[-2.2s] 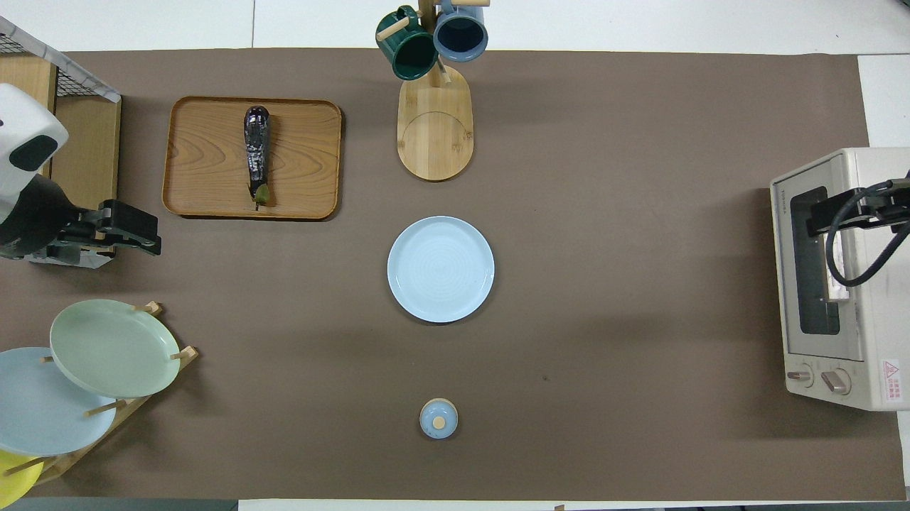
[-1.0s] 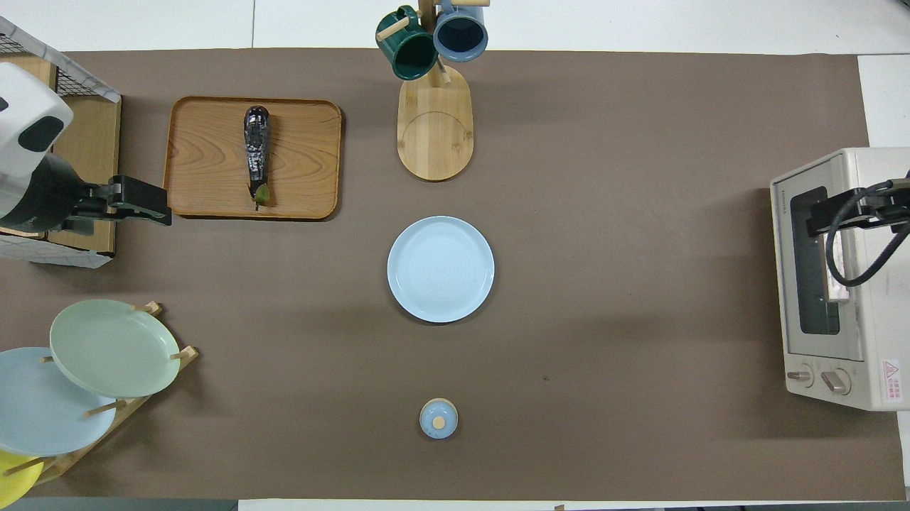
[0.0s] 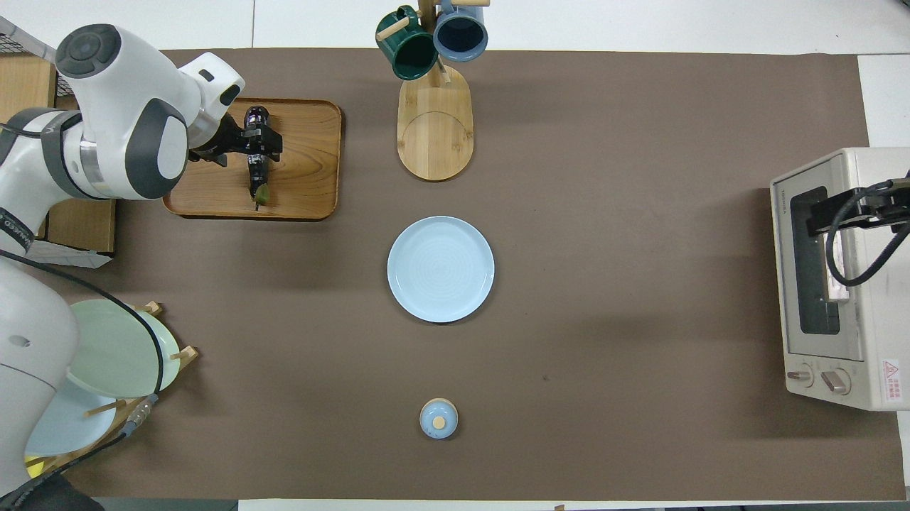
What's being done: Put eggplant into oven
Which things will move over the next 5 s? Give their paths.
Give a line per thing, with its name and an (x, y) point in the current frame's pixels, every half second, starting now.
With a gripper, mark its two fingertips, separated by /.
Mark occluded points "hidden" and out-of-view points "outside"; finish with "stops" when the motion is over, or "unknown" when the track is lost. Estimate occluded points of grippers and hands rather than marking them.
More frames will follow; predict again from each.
dark purple eggplant: (257, 155) (257, 155) (261, 155) (259, 150) (283, 159) (355, 211) (426, 266) (437, 281) stops
oven door with glass window: (818, 260) (818, 260) (818, 260) (818, 260) (818, 260) (818, 260) (818, 260) (818, 260) (812, 260) (770, 262) (737, 267)
robot's left gripper: (272, 153)/(224, 158) (278, 158)/(231, 161) (275, 162)/(241, 163) (265, 163)/(250, 163) (280, 165)/(263, 169) (385, 216)/(368, 220) (435, 273)/(418, 275) (444, 288)/(429, 290) (452, 287)/(423, 291) (406, 237)/(353, 249) (265, 195)/(207, 203)
robot's right gripper: (893, 222)/(815, 226) (894, 222)/(815, 226) (896, 222)/(817, 226) (878, 208)/(810, 213) (836, 218)/(831, 218) (836, 235)/(835, 235) (850, 243)/(849, 243) (836, 243)/(835, 244) (828, 248)/(828, 248) (742, 246)/(741, 246) (705, 237)/(705, 237)

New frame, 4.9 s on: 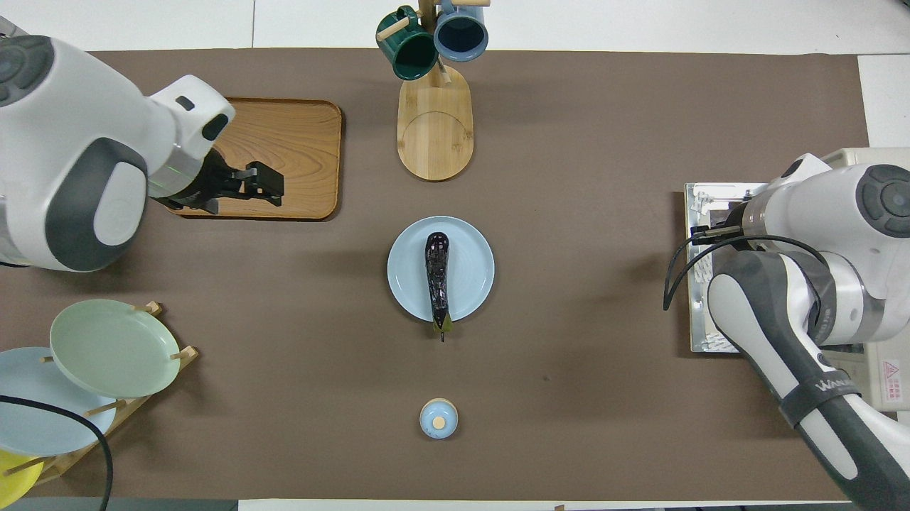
dark purple eggplant: (438, 282) (438, 282) hidden (438, 282) (438, 282) (438, 282) (460, 272) (501, 252) hidden hidden hidden
light blue plate: (441, 268) (441, 268) (441, 268) (441, 268) (441, 268) (441, 268) (463, 258) (504, 240) hidden hidden hidden
robot's left gripper: (281, 196)/(223, 205) (214, 204)/(149, 212) (177, 231)/(104, 239) (164, 229)/(92, 237) (150, 221)/(76, 230) (160, 235)/(87, 243) (145, 228)/(69, 235) stops
robot's right gripper: (708, 236)/(708, 236) (614, 240)/(614, 240) (466, 234)/(461, 234) (399, 242)/(375, 243) (405, 260)/(384, 262) (403, 269)/(386, 271) (396, 274)/(393, 274) (429, 261)/(428, 261) (588, 215)/(586, 215) (710, 247)/(708, 247) (747, 262)/(745, 262)

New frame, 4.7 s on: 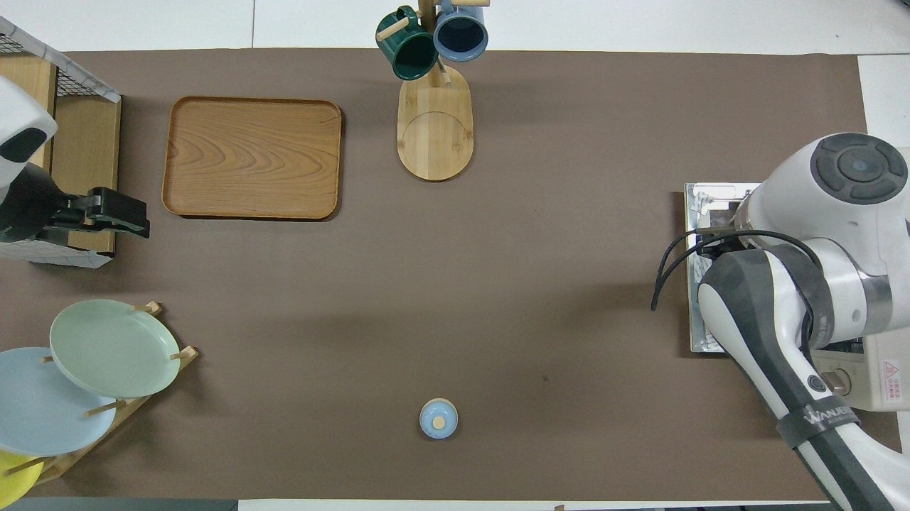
oven door with glass window: (737, 267) (737, 267) (737, 267) (737, 267) (737, 267) (737, 267) (737, 267) (737, 267) (737, 267) (763, 263) (792, 261)
robot's right gripper: (728, 256)/(727, 256) (772, 262)/(770, 263) (775, 261)/(774, 261) (780, 261)/(773, 261) (783, 258)/(765, 260) (753, 241)/(741, 243) (667, 249)/(667, 249) (674, 263)/(673, 263) (682, 264)/(682, 264) (732, 252)/(731, 252) (833, 247)/(832, 247)

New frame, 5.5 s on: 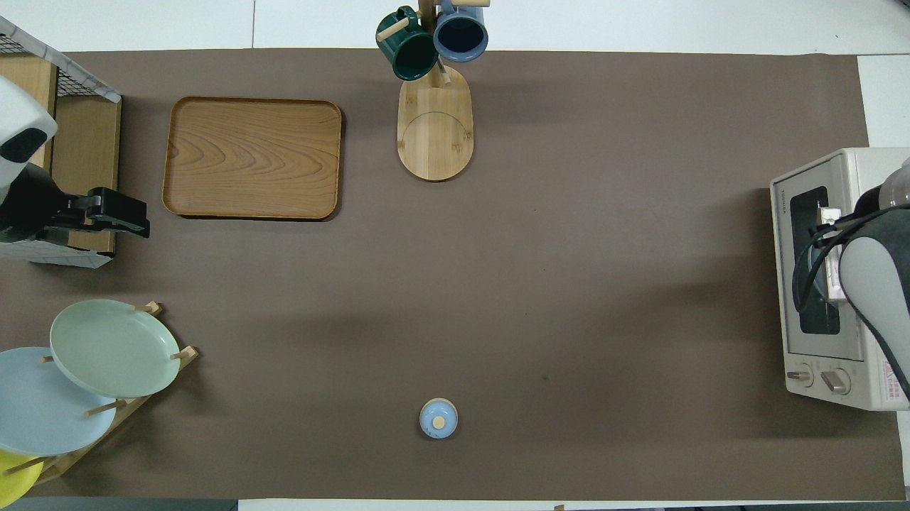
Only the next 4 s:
robot's right gripper: (834, 237)/(822, 239) (776, 215)/(762, 218) (814, 210)/(752, 217) (871, 208)/(798, 219) (878, 187)/(802, 198) (879, 186)/(802, 196) (884, 194)/(807, 202) (892, 201)/(814, 209) (891, 201)/(813, 209)

